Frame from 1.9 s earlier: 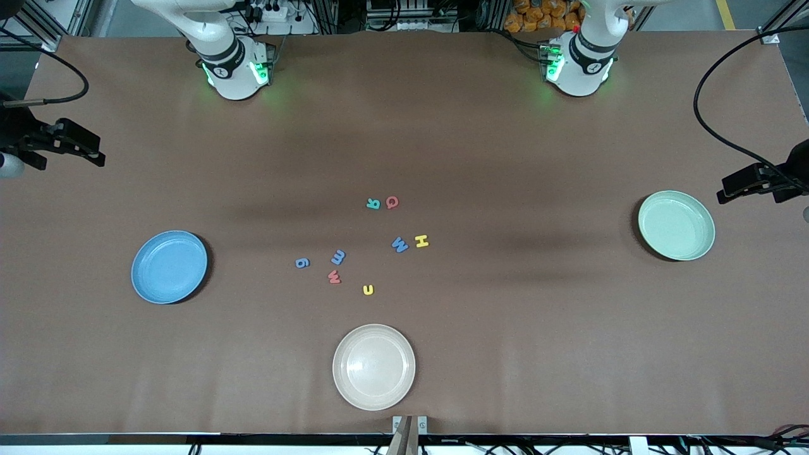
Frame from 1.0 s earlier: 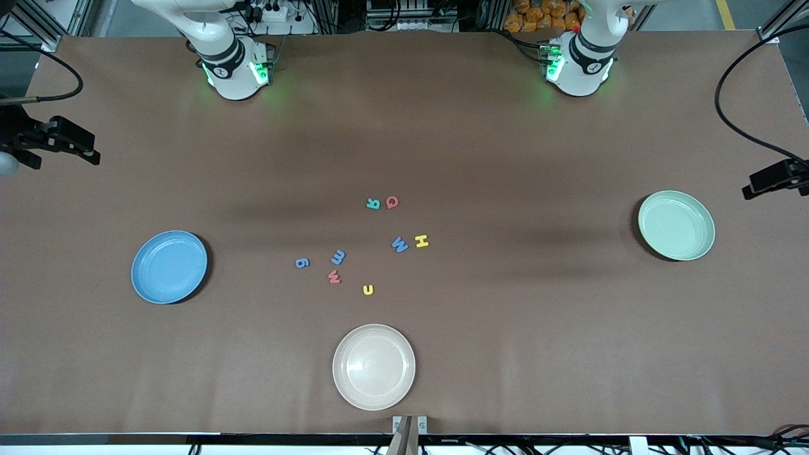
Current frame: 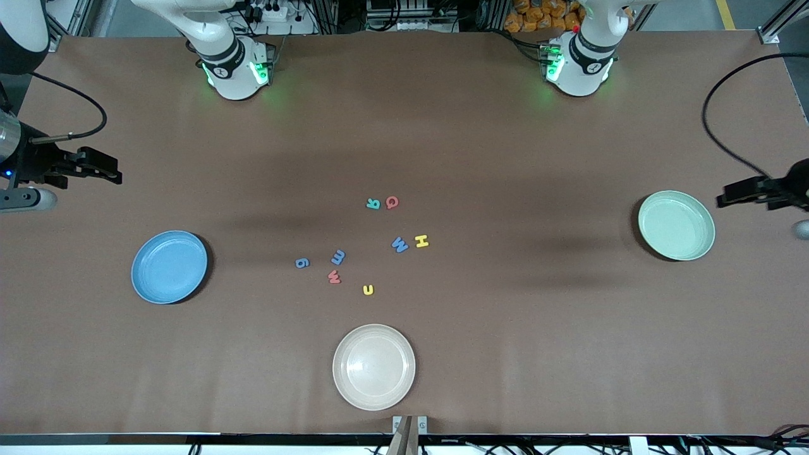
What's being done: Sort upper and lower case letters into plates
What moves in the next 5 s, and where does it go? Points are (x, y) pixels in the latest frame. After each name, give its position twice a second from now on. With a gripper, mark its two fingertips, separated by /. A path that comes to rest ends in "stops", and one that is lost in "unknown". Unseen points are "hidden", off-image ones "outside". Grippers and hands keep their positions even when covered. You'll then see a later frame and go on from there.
robot's left gripper: (719, 204)/(765, 206) (611, 231)/(653, 233) (480, 232)/(520, 233) (425, 231)/(460, 228) (412, 232)/(446, 225) (418, 241)/(450, 232) (416, 245)/(447, 234) (408, 244)/(438, 233) stops
robot's right gripper: (70, 184)/(120, 179) (60, 182)/(111, 178) (50, 179)/(101, 176) (70, 201)/(118, 197) (134, 237)/(176, 231) (196, 253)/(234, 247) (226, 263)/(262, 258) (252, 270)/(287, 266) (266, 270)/(300, 267) (275, 267)/(308, 265) (284, 265)/(316, 264)

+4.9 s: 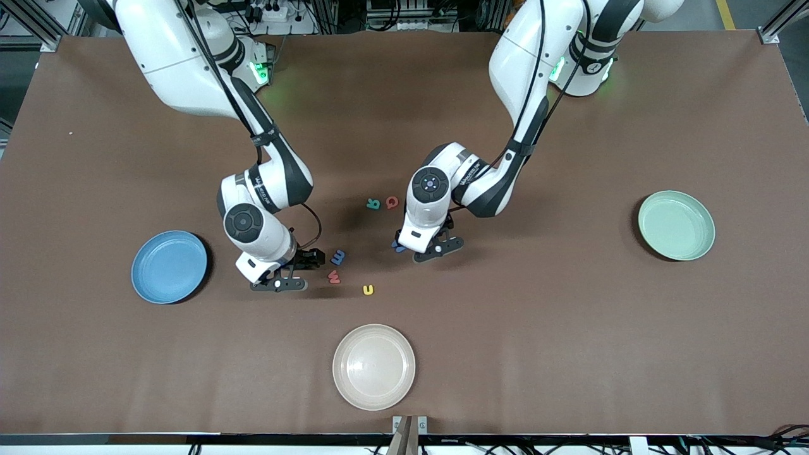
pale green plate: (676, 225) (676, 225) (676, 225) (676, 225) (676, 225) (676, 225) (676, 225) (676, 225) (672, 225) (652, 227) (631, 228)
robot's left gripper: (408, 244)/(437, 233) (412, 243)/(435, 235) (414, 243)/(431, 236) (417, 242)/(428, 238) (458, 242)/(470, 239) (544, 227)/(558, 228) (605, 222)/(618, 224) (653, 217)/(666, 221) (663, 218)/(676, 222) (635, 226)/(647, 229) (602, 232)/(615, 234)
robot's right gripper: (283, 265)/(316, 264) (285, 264)/(317, 263) (286, 264)/(318, 262) (286, 263)/(318, 261) (287, 263)/(317, 261) (295, 265)/(307, 264) (253, 270)/(267, 270) (162, 272)/(176, 272) (139, 269)/(159, 269) (138, 270)/(172, 269) (165, 274)/(200, 270)

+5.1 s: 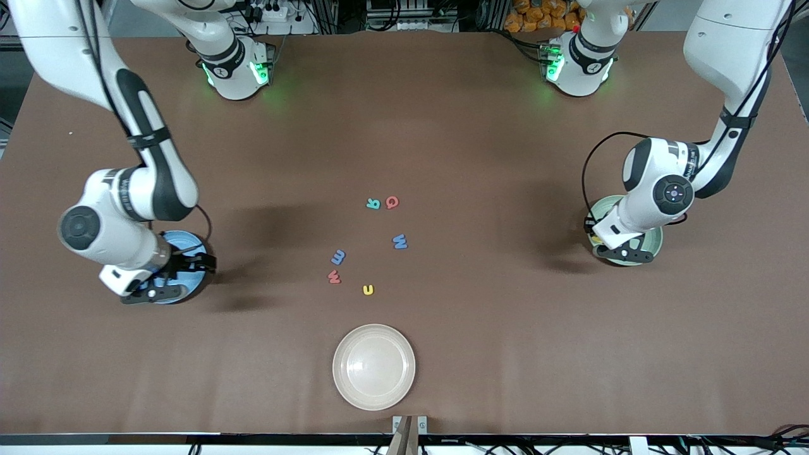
robot's left gripper: (594, 234)/(606, 236) (586, 231)/(615, 234) (564, 234)/(599, 237) (507, 240)/(542, 238) (455, 246)/(486, 237) (419, 246)/(447, 229) (411, 247)/(439, 231) (413, 251)/(441, 234) stops
robot's right gripper: (177, 275)/(211, 270) (243, 269)/(278, 267) (293, 250)/(326, 252) (303, 250)/(337, 251) (315, 251)/(347, 258) (314, 249)/(343, 262) (318, 250)/(345, 264) (330, 258)/(338, 262) (330, 260)/(338, 264) (290, 265)/(300, 269) (224, 274)/(234, 277)

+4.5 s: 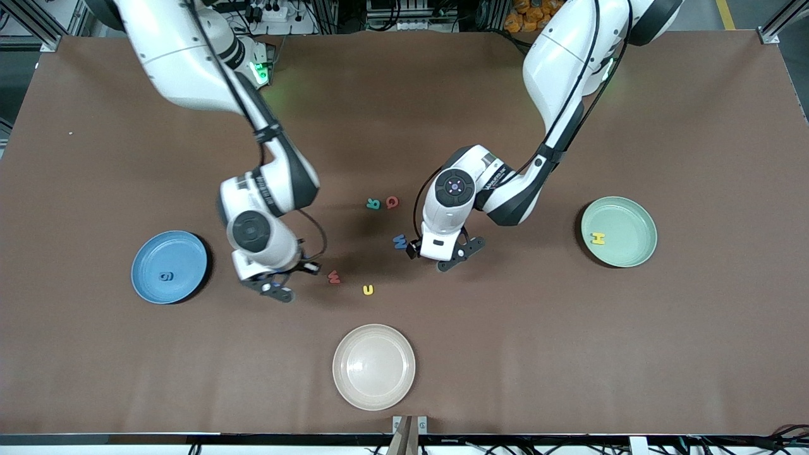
robot's left gripper: (418, 254)/(445, 237) (418, 251)/(444, 234) (413, 247)/(440, 231) (404, 246)/(432, 230) (391, 242)/(420, 228) (387, 250)/(416, 237) (383, 246)/(409, 236) (390, 246)/(401, 242) (400, 245)/(411, 240) (466, 236)/(478, 232) (551, 219)/(564, 219)
robot's right gripper: (294, 264)/(304, 268) (227, 274)/(237, 276) (185, 276)/(195, 277) (160, 275)/(191, 278) (162, 276)/(197, 278) (168, 275)/(204, 277) (170, 273)/(205, 275) (175, 272)/(210, 274) (198, 281)/(234, 282) (253, 283)/(290, 281) (313, 280)/(348, 276)

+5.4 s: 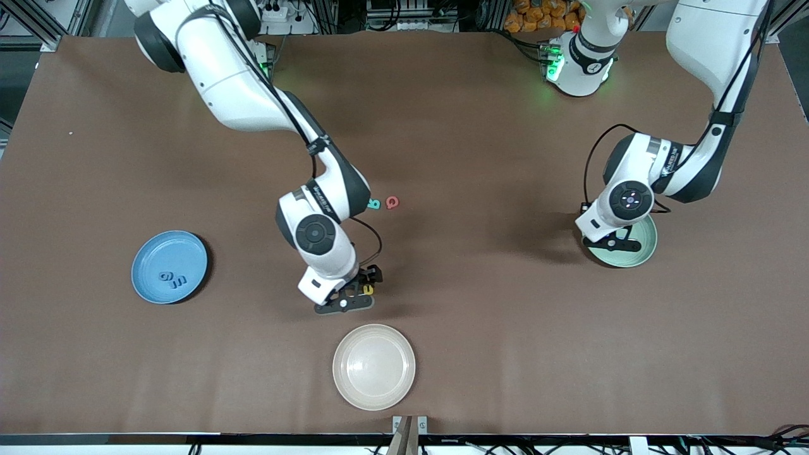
robot's left gripper: (599, 213)/(612, 214) (601, 214)/(623, 217) (550, 213)/(583, 211) (483, 218)/(514, 207) (442, 216)/(468, 197) (412, 209)/(428, 183) (396, 224)/(406, 196) (392, 229)/(398, 200) (387, 222)/(392, 193) stops
robot's right gripper: (337, 289)/(371, 284) (348, 293)/(381, 287) (350, 291)/(383, 287) (352, 290)/(384, 287) (361, 293)/(374, 292) (358, 298)/(367, 298) (306, 305)/(316, 305) (229, 283)/(239, 282) (173, 270)/(183, 269) (161, 271)/(191, 266) (172, 275)/(208, 266)

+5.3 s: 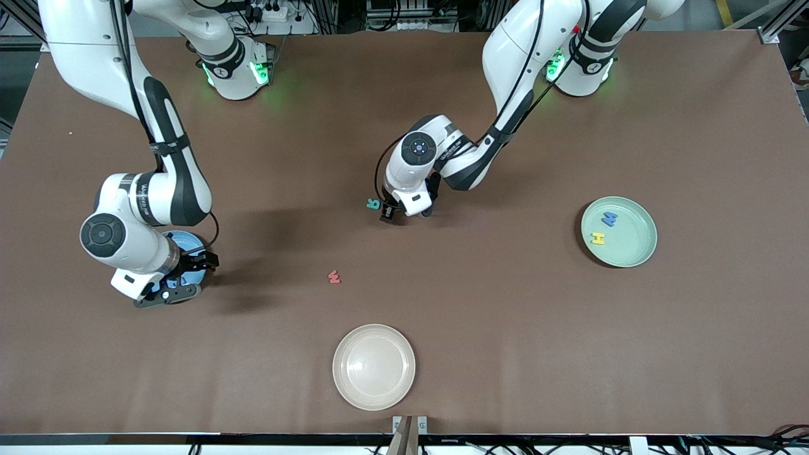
robot's left gripper: (385, 214)/(389, 199) (385, 212)/(388, 200) (395, 214)/(400, 201) (442, 226)/(450, 214) (532, 223)/(544, 214) (610, 212)/(625, 208) (627, 219)/(646, 215) (615, 220)/(648, 214) (552, 222)/(581, 209) (471, 231)/(495, 210) (414, 232)/(426, 203)
robot's right gripper: (175, 276)/(211, 267) (200, 277)/(236, 270) (239, 278)/(274, 269) (284, 278)/(318, 268) (301, 278)/(334, 267) (314, 282)/(346, 272) (317, 281)/(347, 272) (330, 280)/(340, 278) (309, 289)/(319, 287) (216, 286)/(226, 286) (167, 271)/(177, 270)

